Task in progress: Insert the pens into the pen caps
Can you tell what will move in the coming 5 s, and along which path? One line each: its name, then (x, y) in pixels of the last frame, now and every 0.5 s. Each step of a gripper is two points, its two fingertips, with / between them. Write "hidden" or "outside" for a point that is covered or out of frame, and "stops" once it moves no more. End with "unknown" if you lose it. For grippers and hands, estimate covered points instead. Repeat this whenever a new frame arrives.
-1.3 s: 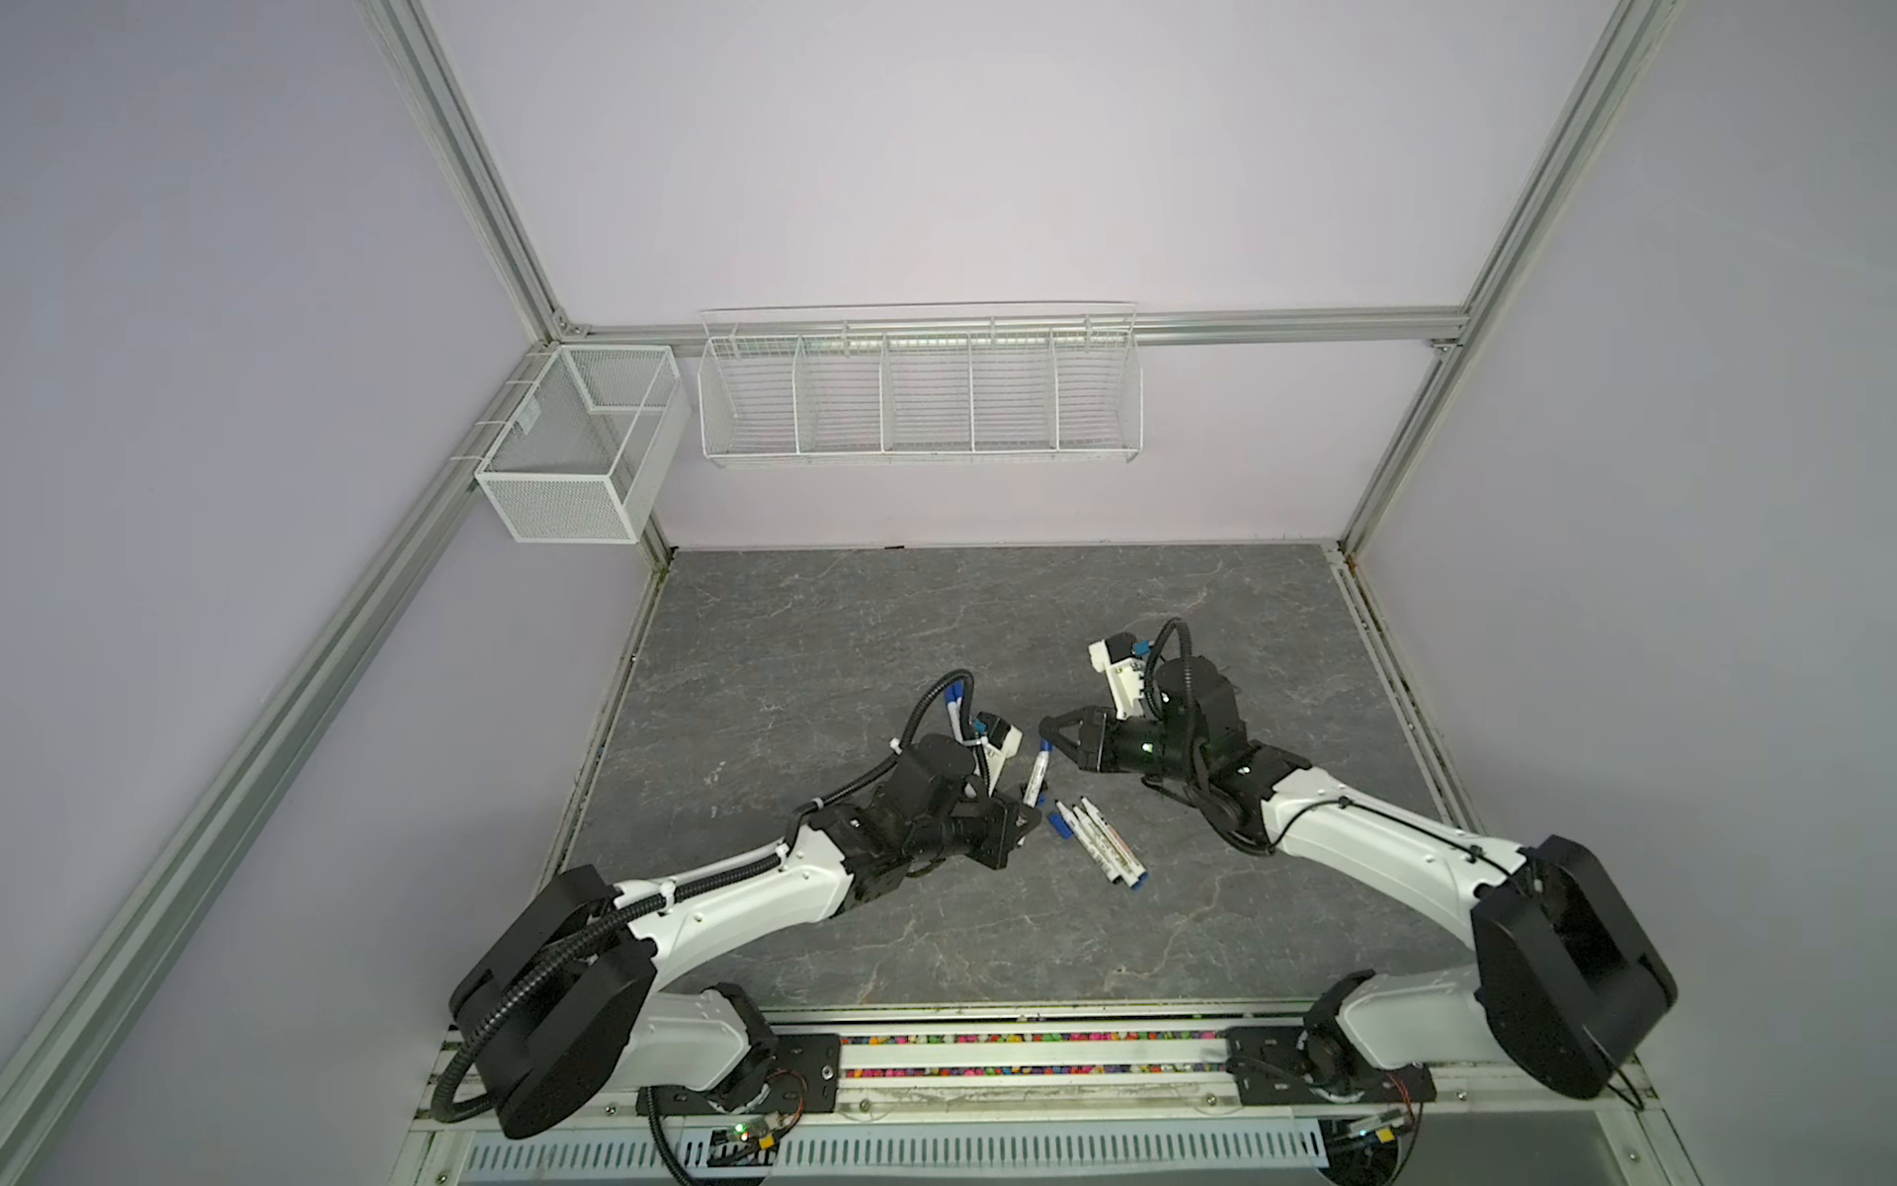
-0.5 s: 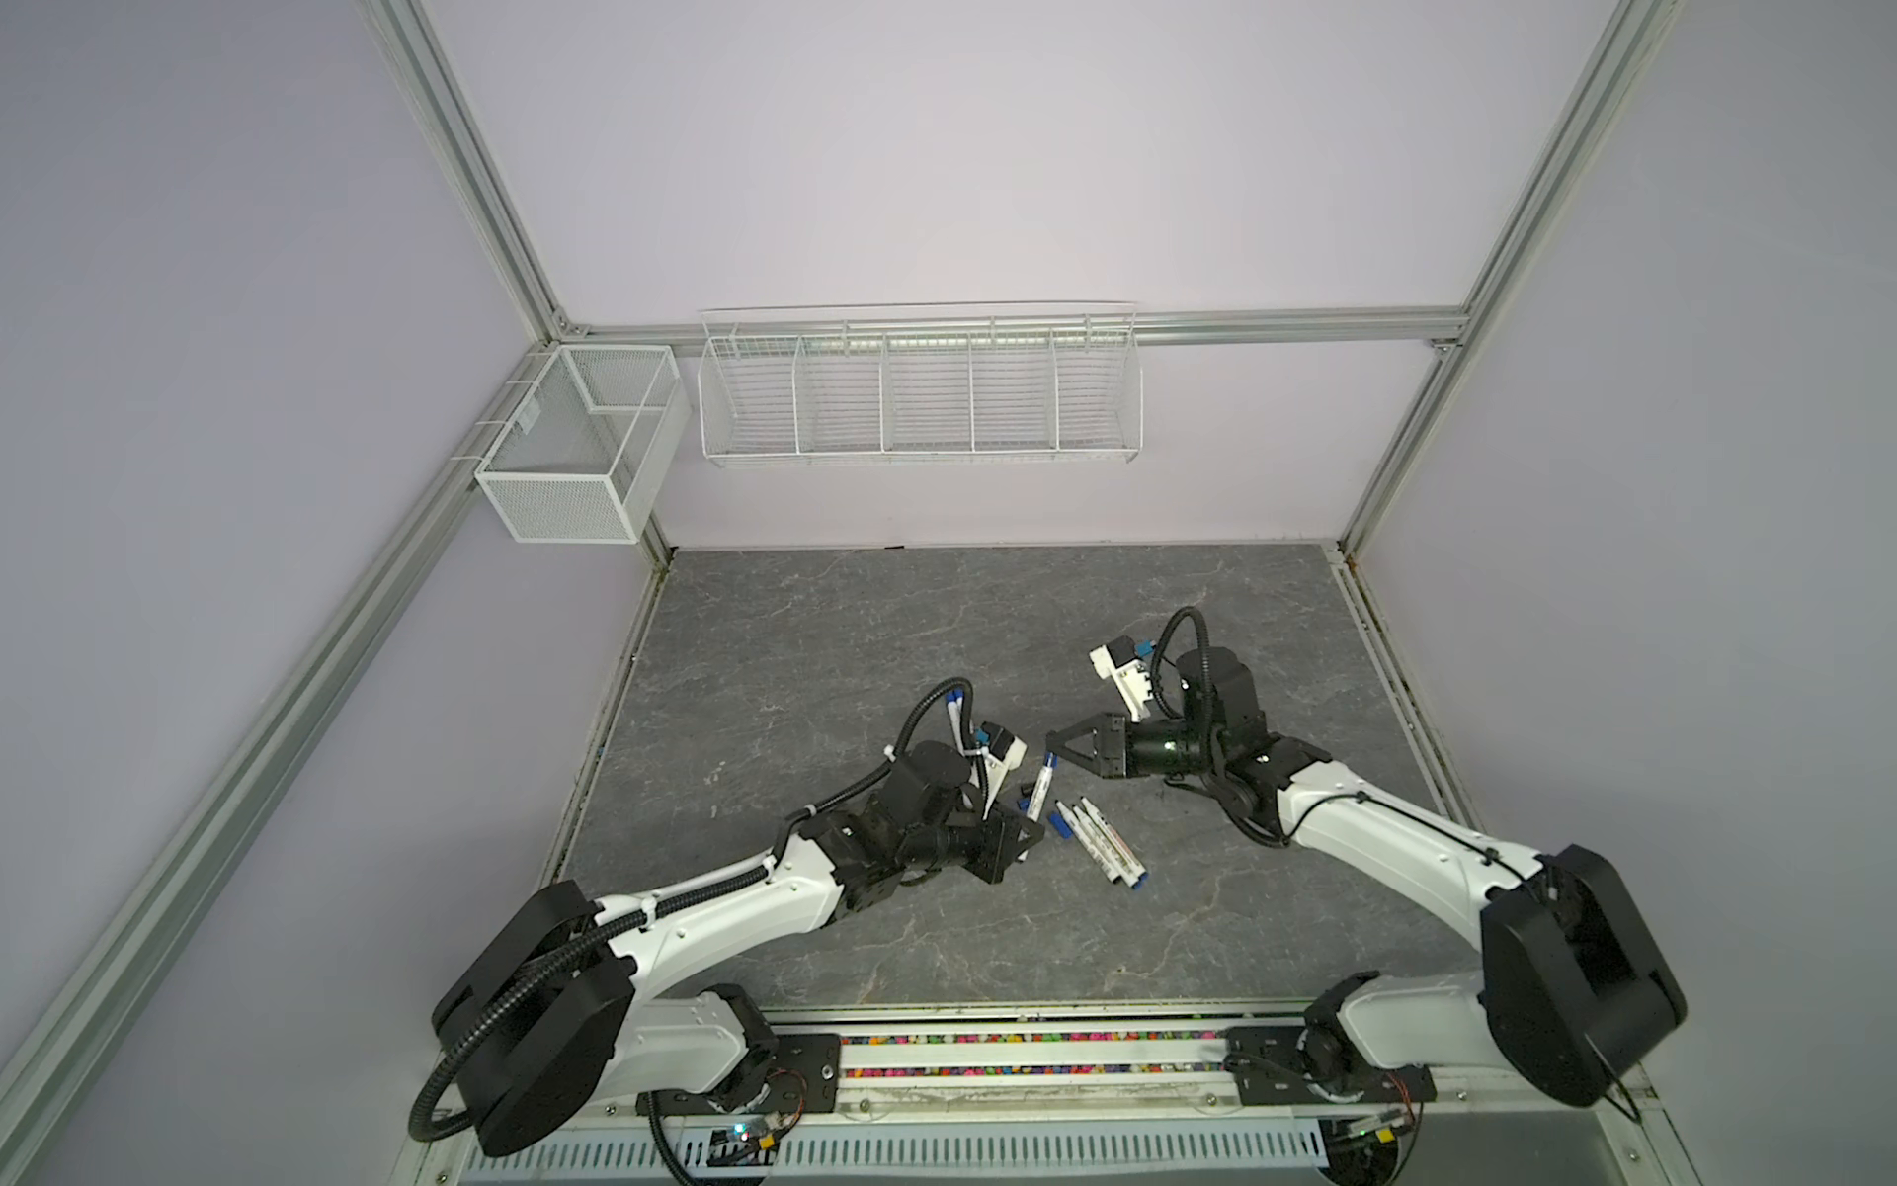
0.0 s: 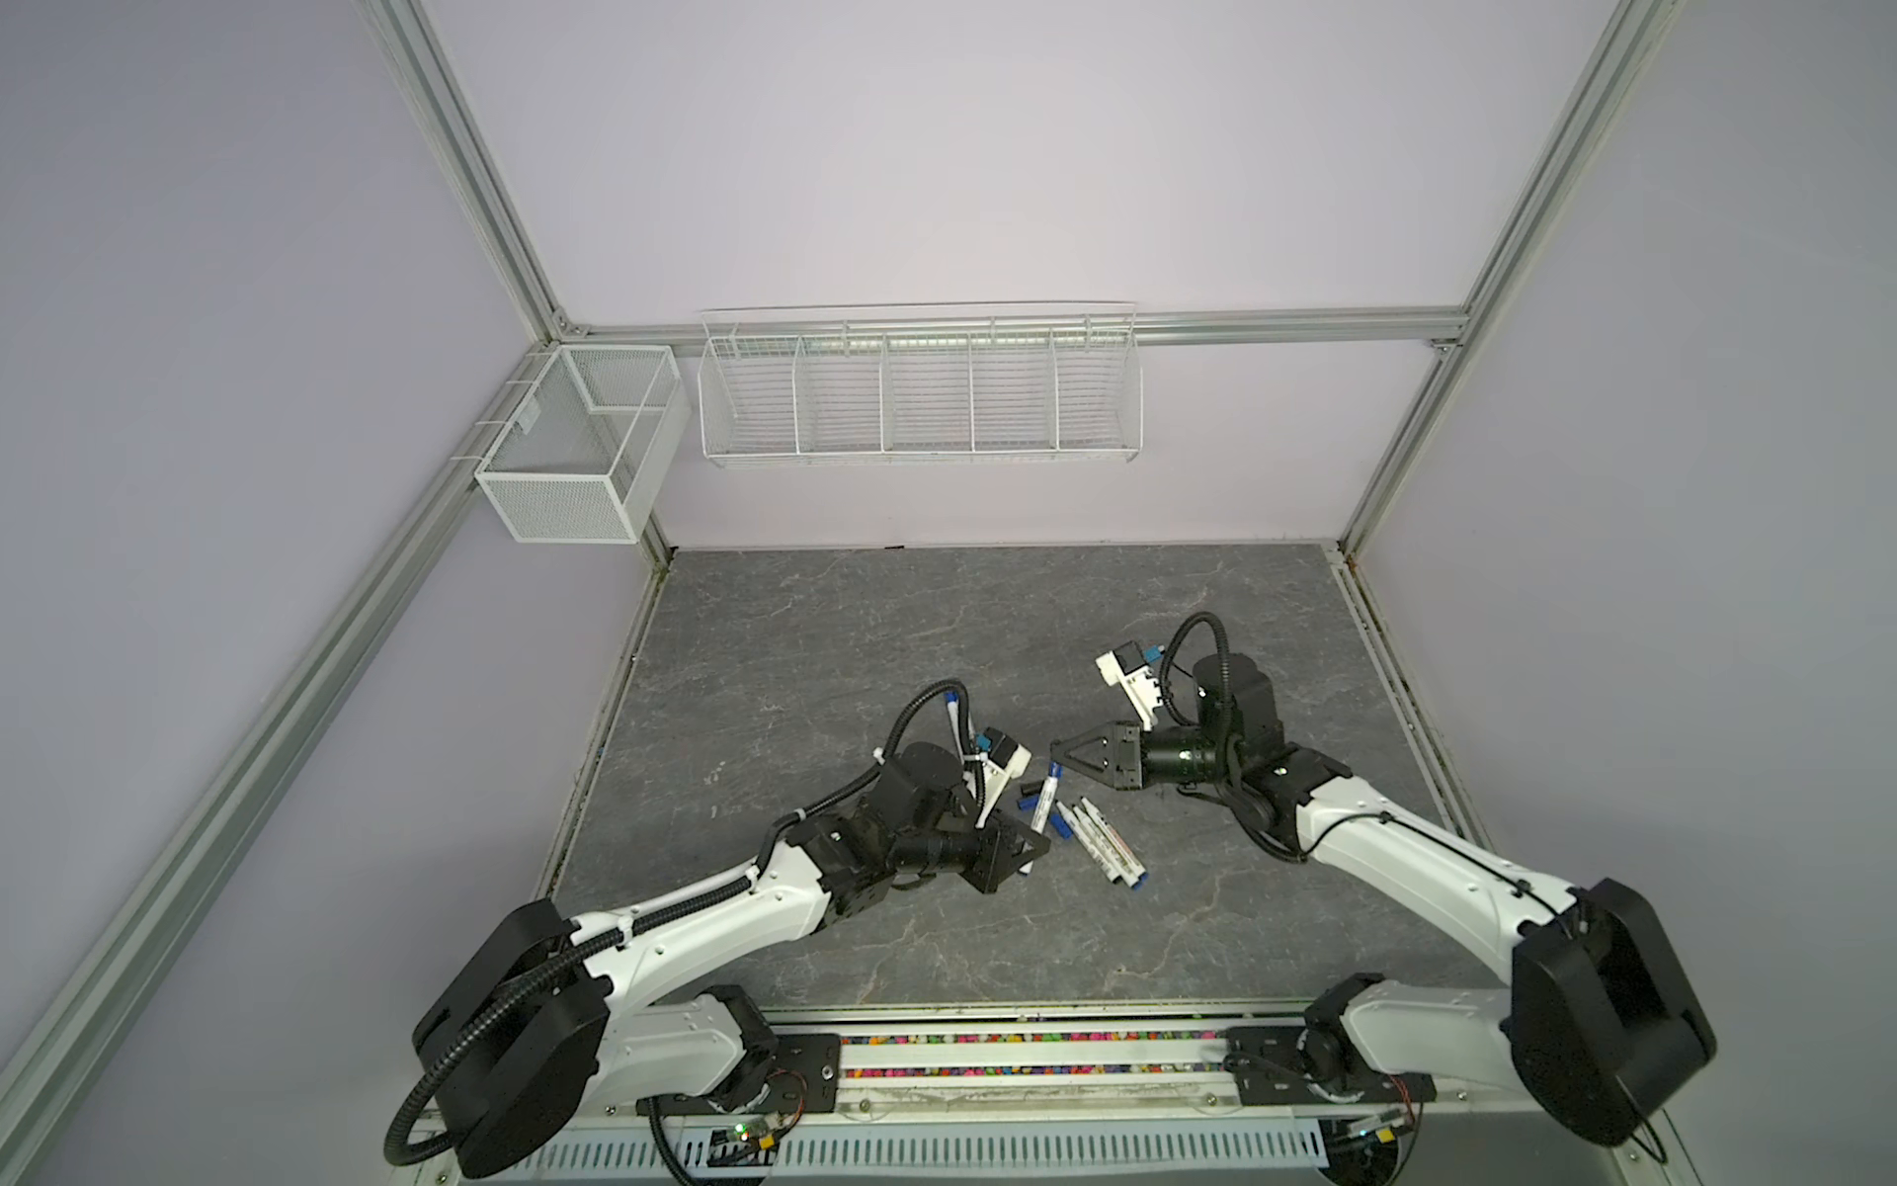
white marker pen: (1040, 818) (1040, 827) (1040, 836) (1029, 823) (986, 750) (963, 723) (943, 741) stops
blue pen cap: (1055, 771) (1051, 777) (1047, 784) (1028, 770) (972, 701) (943, 675) (931, 694) hidden (943, 703) stops
left gripper: (1046, 839)/(1043, 851) (1050, 846)/(1047, 857) (1053, 852)/(1050, 864) (1044, 837)/(1042, 849) (1003, 763)/(1004, 777) (978, 732)/(981, 745) (955, 748)/(959, 758) (941, 758)/(952, 763) (944, 759)/(961, 761) (939, 770)/(952, 781) (934, 781)/(944, 801)
right gripper: (1055, 747)/(1055, 759) (1051, 754)/(1051, 766) (1047, 760)/(1047, 772) (1043, 786)/(1044, 798) (1043, 867)/(1047, 879) (1050, 862)/(1055, 874) (1076, 789)/(1078, 801) (1114, 773)/(1114, 785) (1125, 774)/(1127, 786) (1111, 785)/(1118, 798) (1096, 796)/(1110, 811)

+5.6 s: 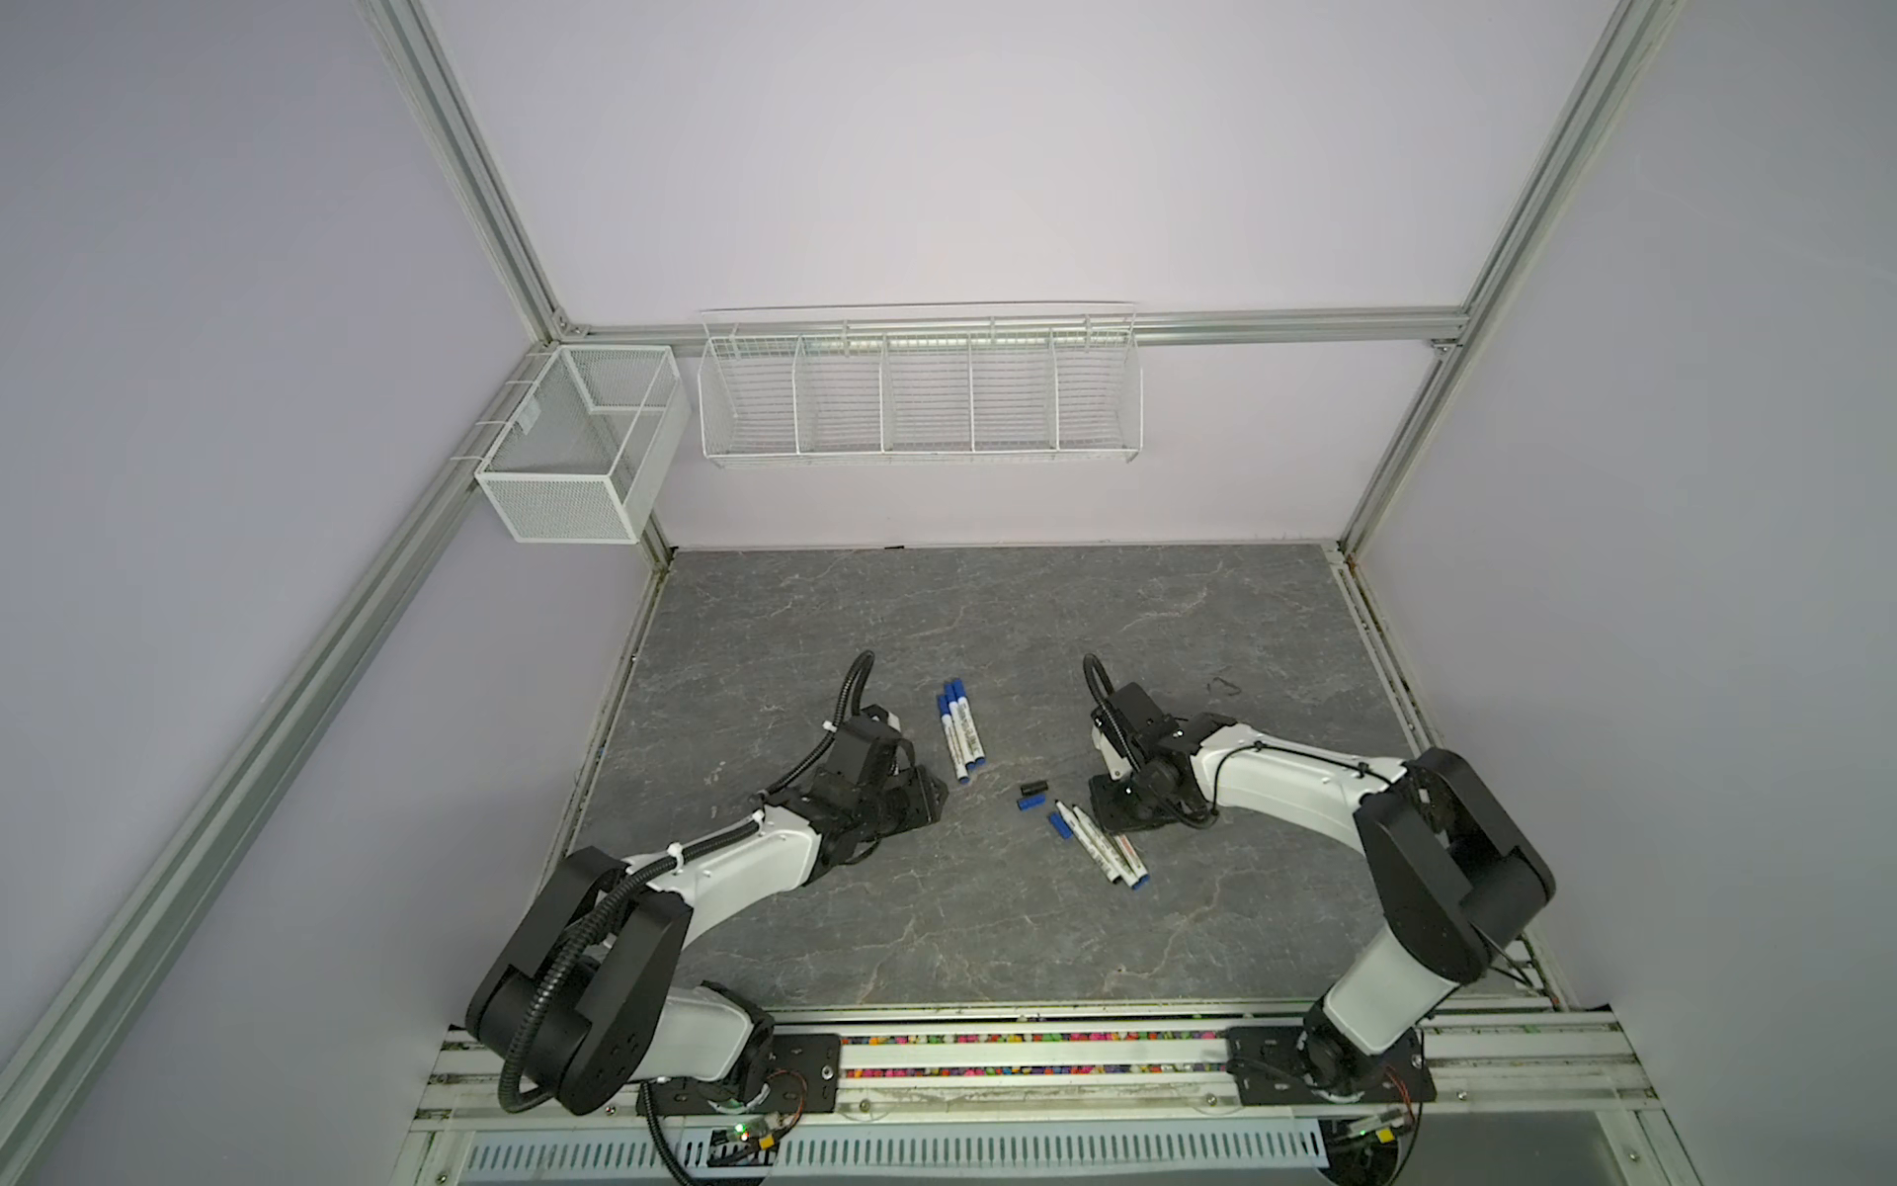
white marker pen: (1120, 836) (1132, 827) (1097, 774) (1031, 771) (1026, 771) (1020, 771) (1017, 771) (987, 762) stops
left gripper: (934, 783)/(943, 804) (945, 786)/(952, 809) (1011, 804)/(1011, 827) (1037, 804)/(1034, 827) (1033, 792)/(1030, 814) (1029, 780)/(1026, 801) (1020, 783)/(1017, 795) (990, 777)/(993, 789) stops
right gripper: (1097, 815)/(1118, 821) (1120, 821)/(1135, 818) (1091, 756)/(1097, 768) (1026, 753)/(1029, 765) (1020, 750)/(1023, 762) (1014, 747)/(1017, 759) (1014, 744)/(1017, 765) (1043, 762)/(1049, 780) (1058, 857)/(1076, 872) (1055, 848)/(1076, 863) (1043, 824)/(1061, 833)

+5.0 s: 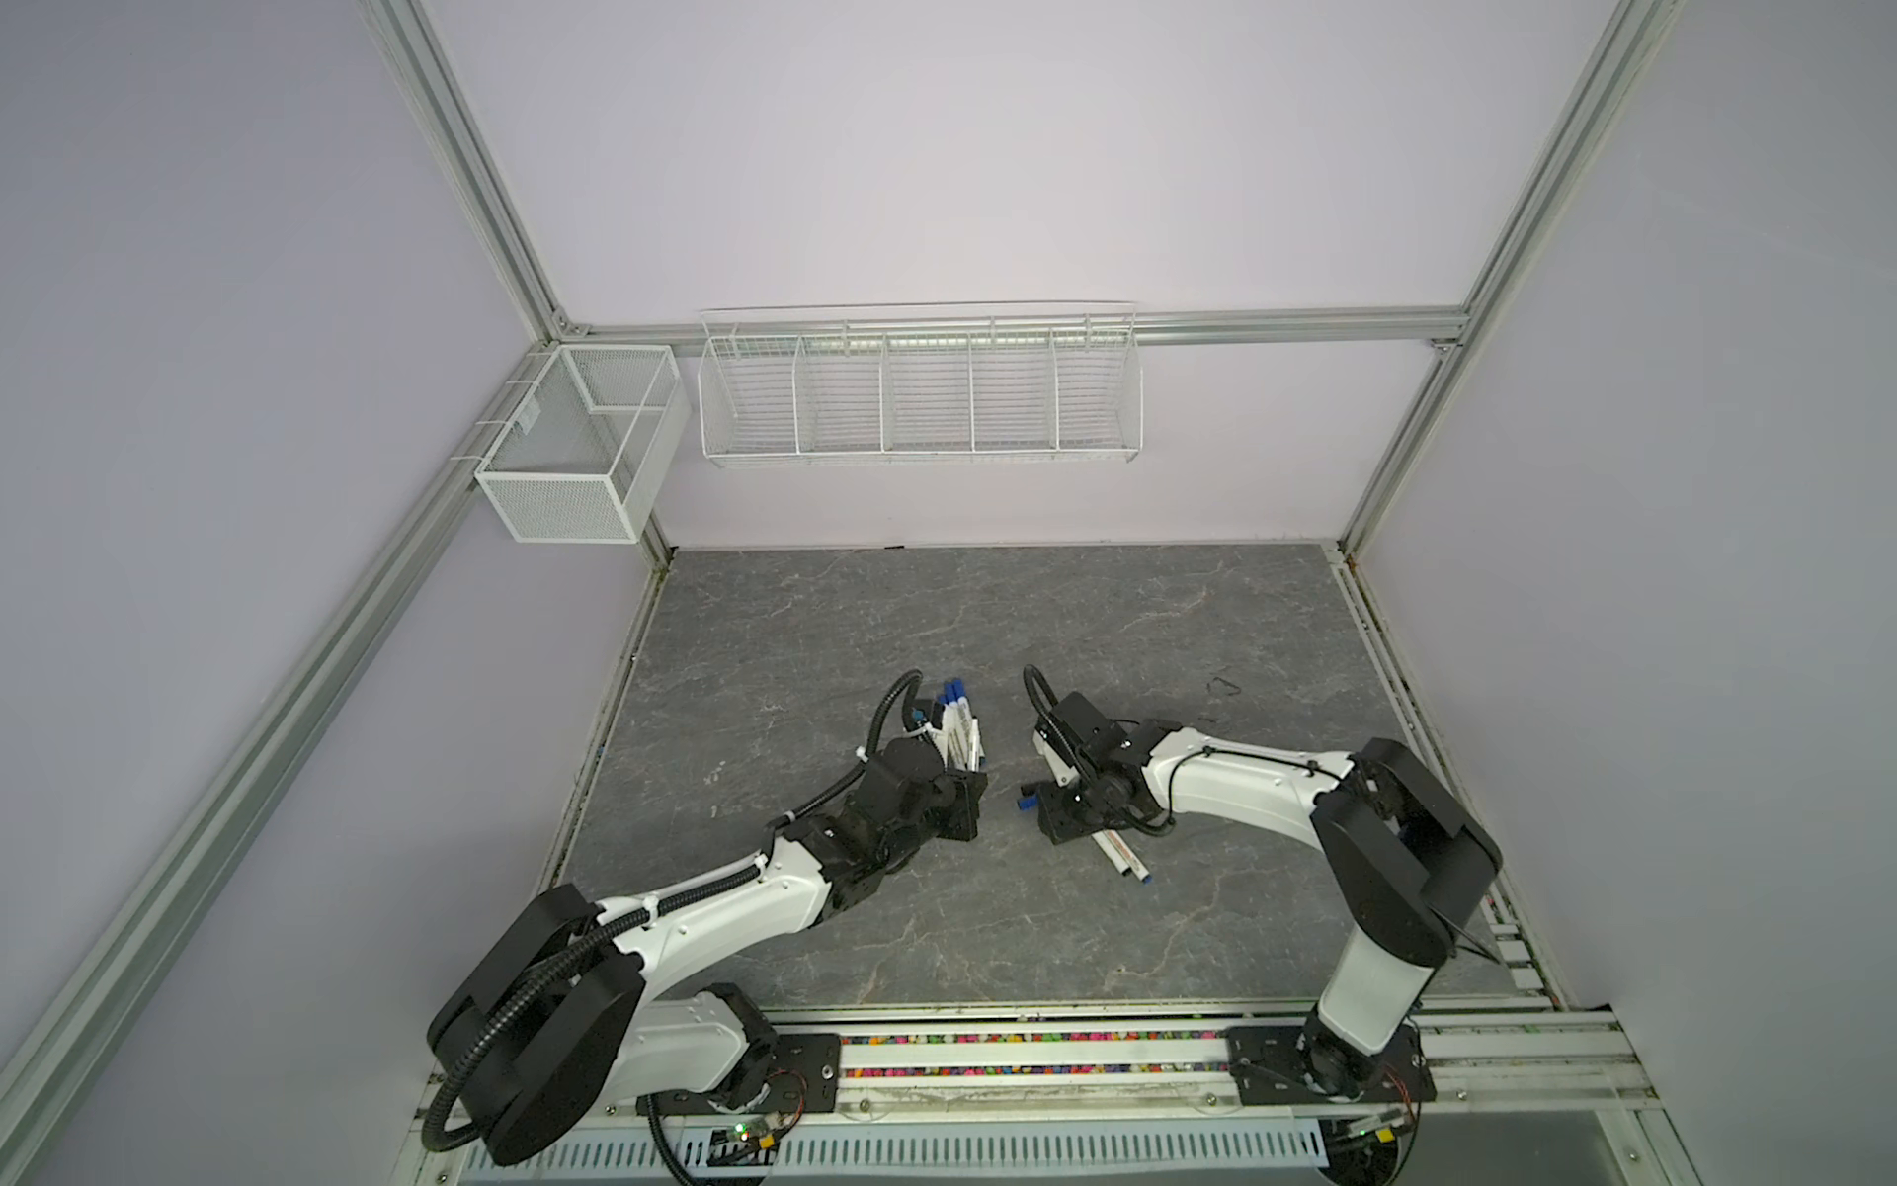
white marker pen: (975, 762) (975, 762) (977, 766) (980, 770) (981, 771) (981, 771) (981, 771) (993, 789) (1023, 801) stops
left gripper: (978, 777)/(984, 786) (978, 777)/(984, 786) (980, 780)/(986, 789) (983, 785)/(989, 793) (984, 786)/(990, 795) (984, 786)/(990, 795) (984, 786)/(990, 795) (999, 798)/(999, 809) (1029, 812)/(1026, 824) stops
right gripper: (1043, 824)/(1061, 833) (1022, 845)/(1036, 856) (1042, 868)/(1054, 880) (1102, 917)/(1114, 927) (1129, 936)/(1141, 945) (1121, 922)/(1133, 931) (1111, 922)/(1123, 931) (1079, 774)/(1082, 786) (1034, 715)/(1037, 726) stops

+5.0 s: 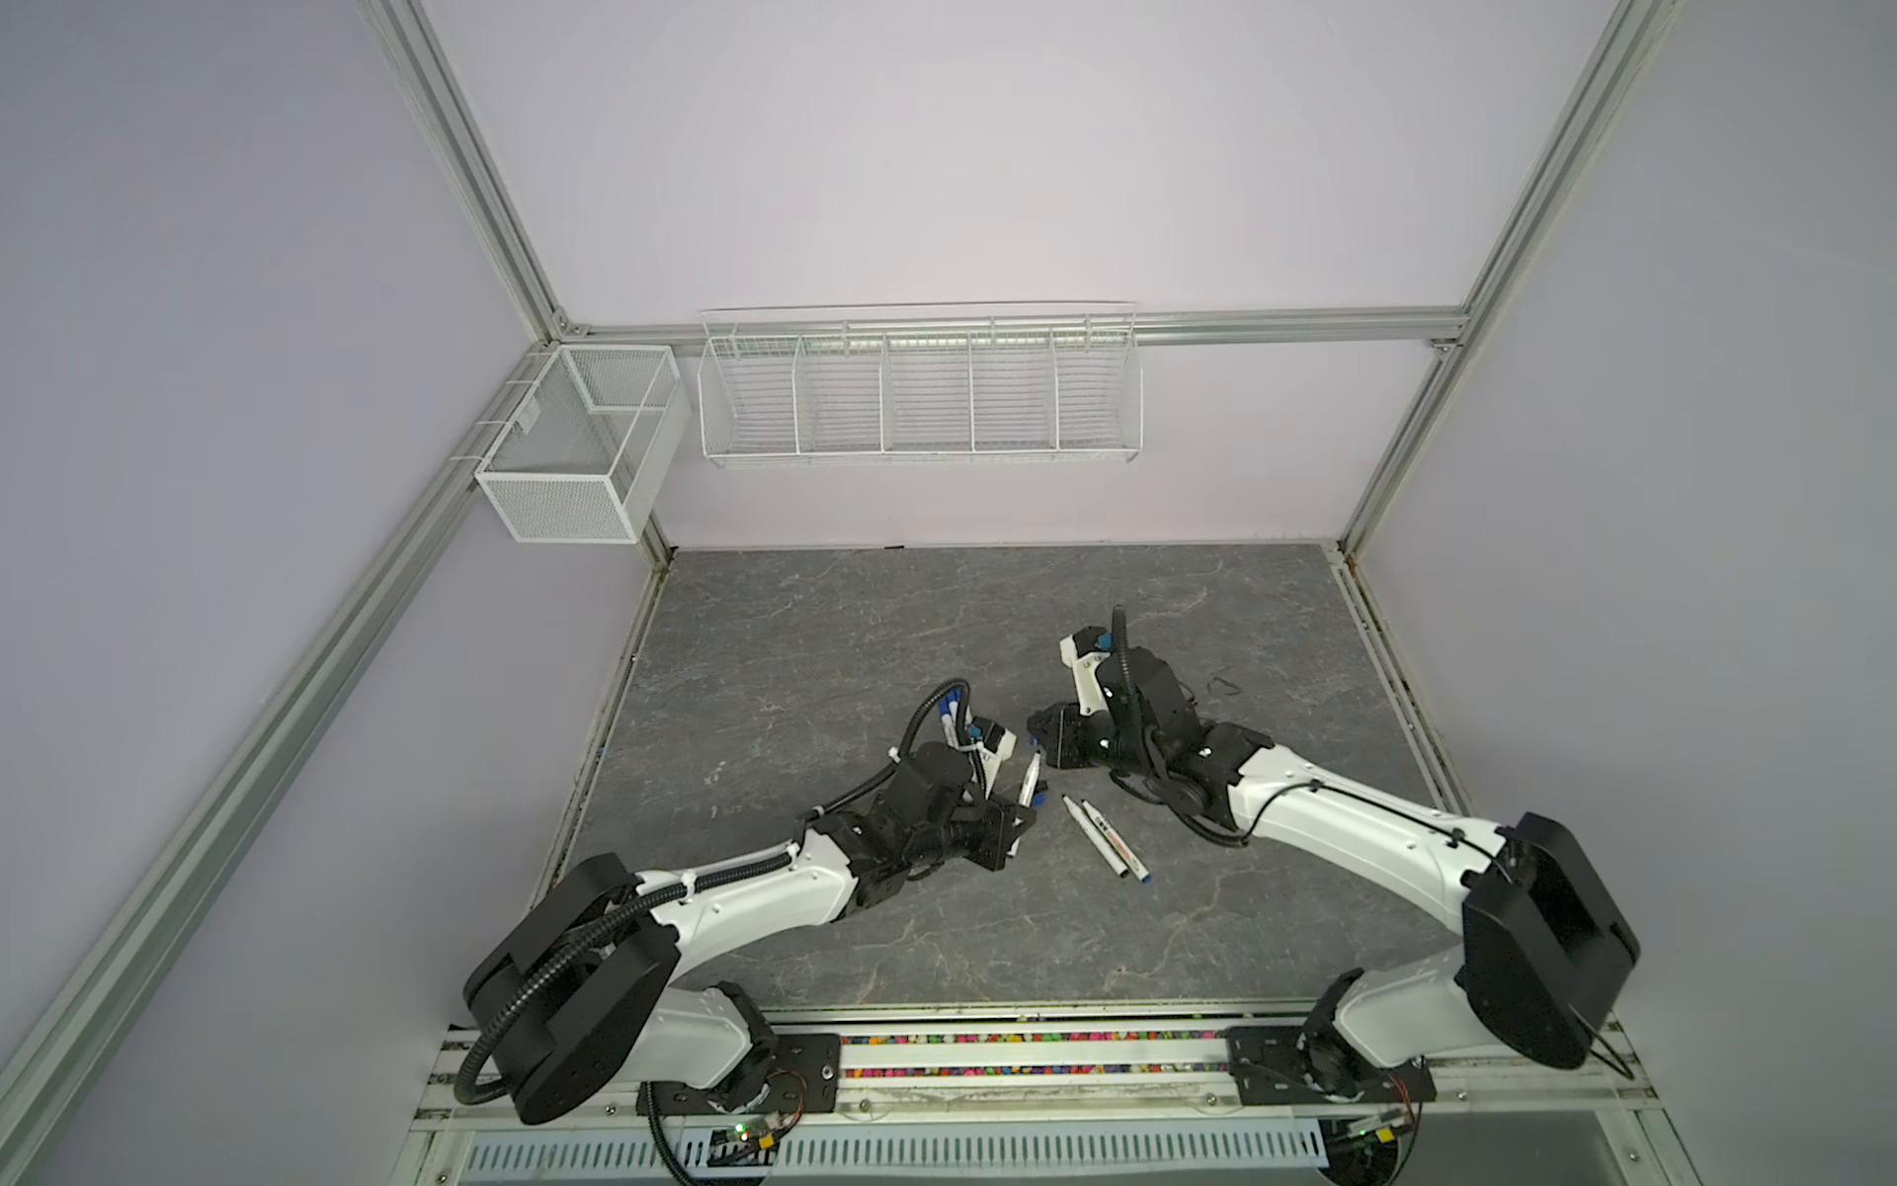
white marker pen: (1023, 801) (1024, 802) (1031, 809) (1037, 820) (1037, 842) (1034, 856) (1034, 860) (1037, 864) (1034, 872) stops
blue pen cap: (1037, 741) (1038, 748) (1044, 758) (1052, 772) (1052, 792) (1049, 806) (1046, 809) (1050, 814) (1055, 822) stops
left gripper: (1029, 812)/(1026, 824) (1030, 813)/(1027, 825) (1037, 819)/(1034, 831) (1044, 828)/(1041, 840) (1046, 849)/(1043, 861) (1045, 862)/(1042, 874) (1046, 866)/(1043, 878) (1051, 870)/(1048, 882) (1045, 878)/(1042, 890) (1037, 879)/(1033, 891) (1029, 880)/(1024, 892)
right gripper: (1031, 723)/(1034, 735) (1032, 728)/(1035, 740) (1040, 739)/(1043, 751) (1050, 752)/(1050, 763) (1054, 774)/(1054, 786) (1052, 788)/(1052, 800) (1049, 792)/(1049, 804) (1053, 796)/(1053, 808) (1058, 804)/(1058, 816) stops

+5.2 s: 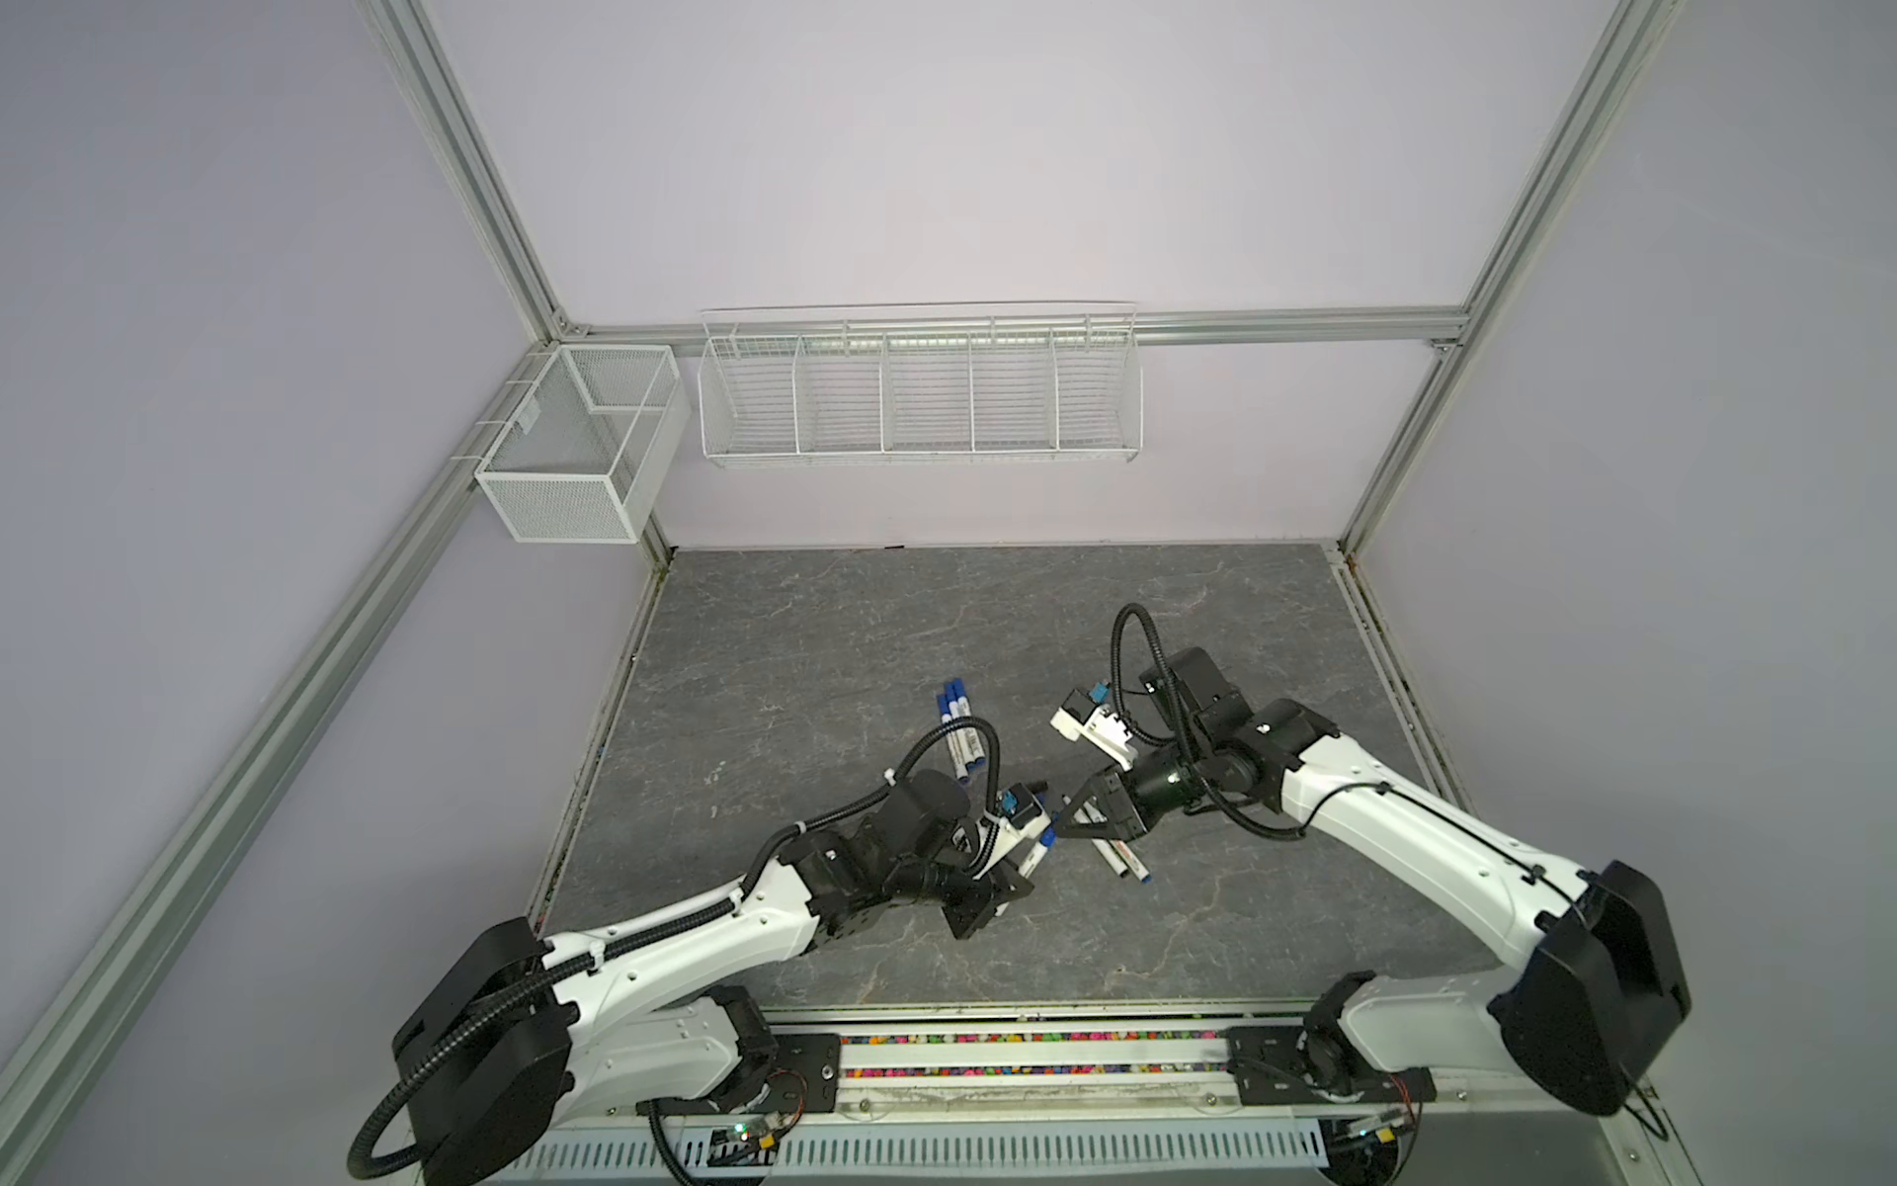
right gripper: (1052, 821)/(1058, 833) (1049, 823)/(1058, 835) (1048, 819)/(1060, 831) (1054, 789)/(1063, 801) (1058, 783)/(1066, 795) (1061, 787)/(1067, 799) (1059, 798)/(1067, 809) (1060, 809)/(1069, 821) (1059, 815)/(1067, 826) (1052, 814)/(1061, 823) (1039, 801)/(1046, 812)

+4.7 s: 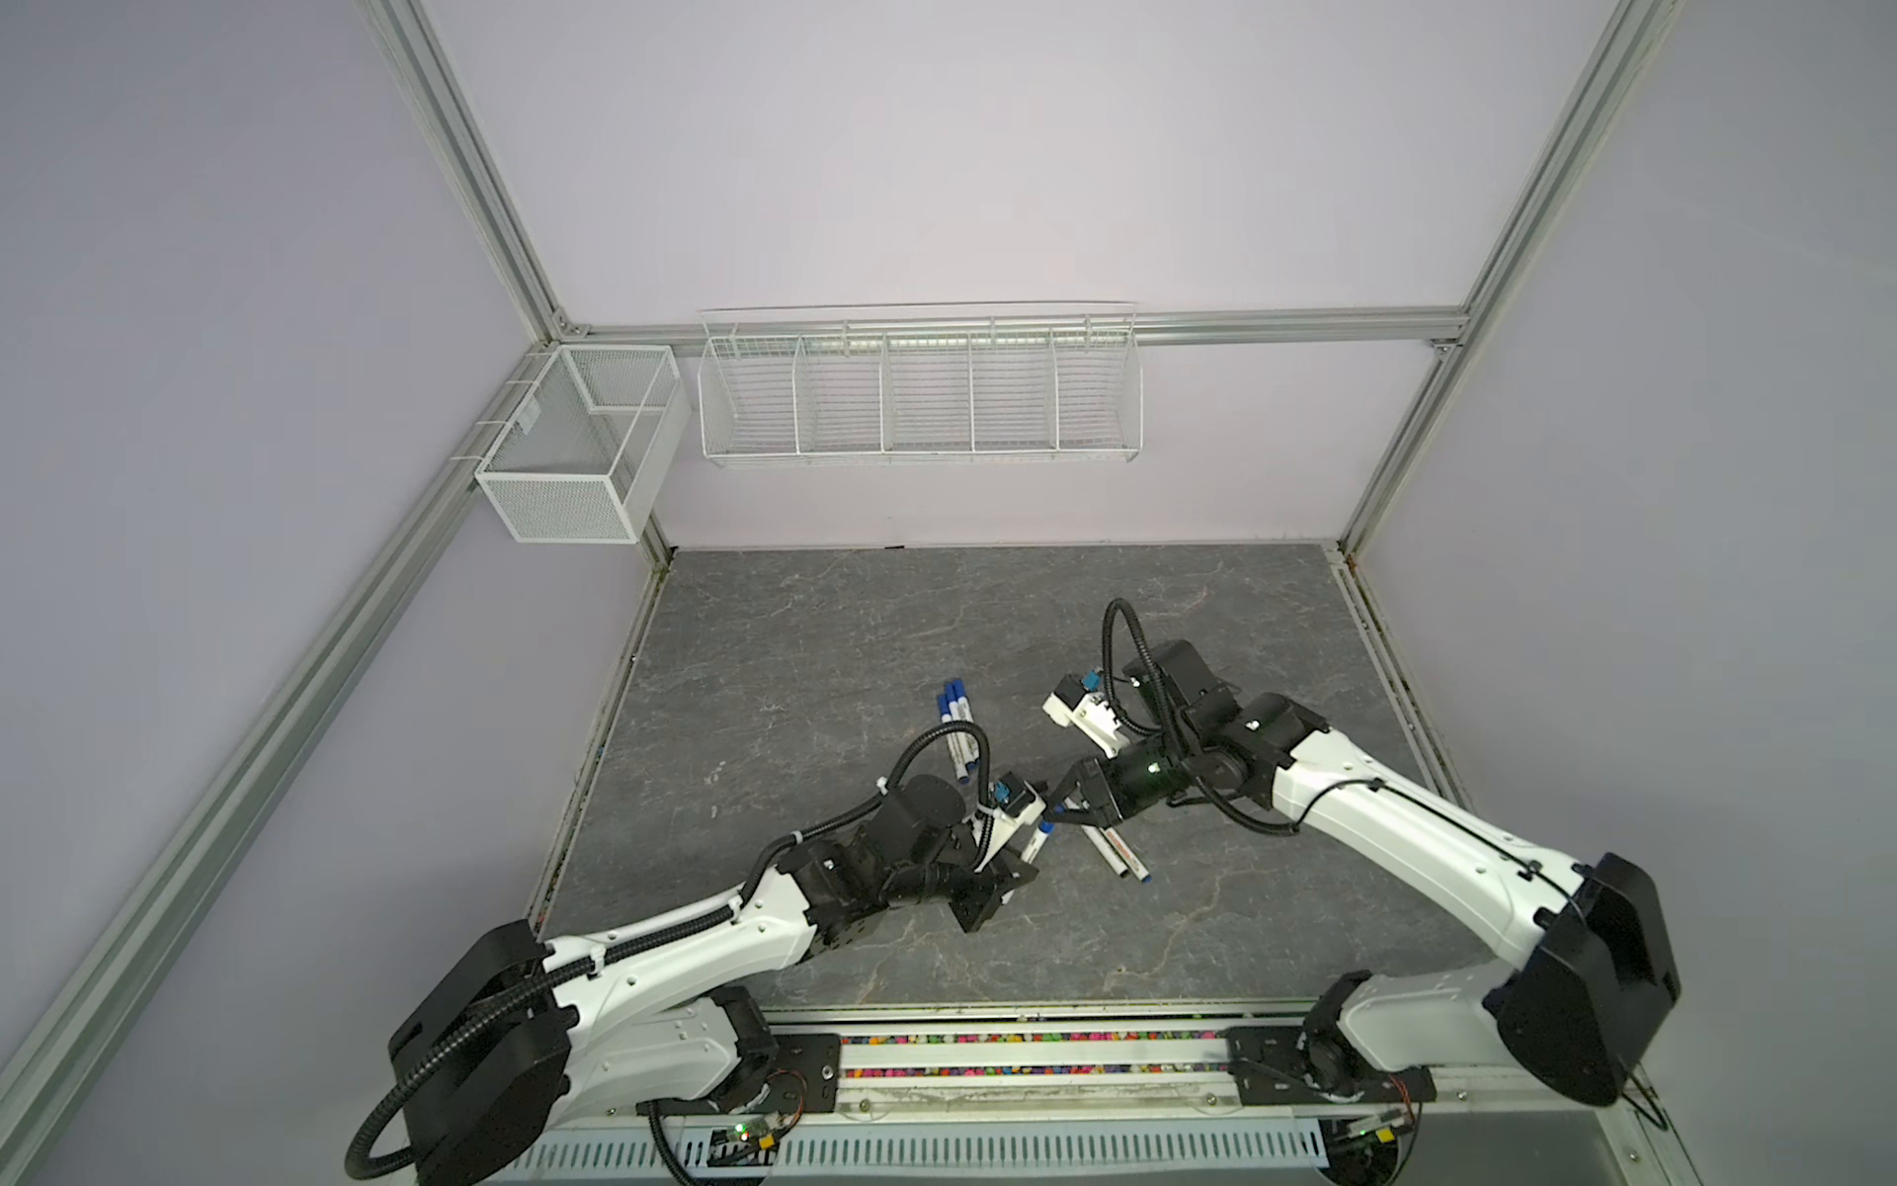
white marker pen: (1023, 863) (1010, 852) (1009, 843) (1007, 809) (929, 757) stops
blue pen cap: (1046, 821) (1034, 813) (1032, 803) (1021, 763) (925, 709) (905, 710) (909, 717) stops
white marker pen: (1114, 839) (1114, 839) (1114, 839) (1114, 839) (1114, 839) (1114, 839) (1114, 839) (1114, 839) (1114, 839) (1120, 839) (1141, 809)
left gripper: (1031, 869)/(1026, 881) (1019, 858)/(1013, 870) (1017, 848)/(1012, 860) (1012, 812)/(1013, 823) (931, 764)/(943, 770) (910, 763)/(923, 766) (912, 767)/(930, 769) (914, 771)/(937, 771) (916, 774)/(943, 774) (916, 774)/(943, 774) (957, 780)/(969, 798)
right gripper: (1046, 806)/(1055, 815) (1034, 798)/(1040, 809) (1032, 786)/(1037, 799) (1055, 747)/(1059, 761) (1091, 724)/(1097, 739) (1091, 743)/(1097, 757) (1091, 766)/(1101, 779) (1091, 788)/(1105, 801) (1088, 809)/(1109, 821) (1103, 827)/(1120, 824) (1129, 806)/(1144, 804)

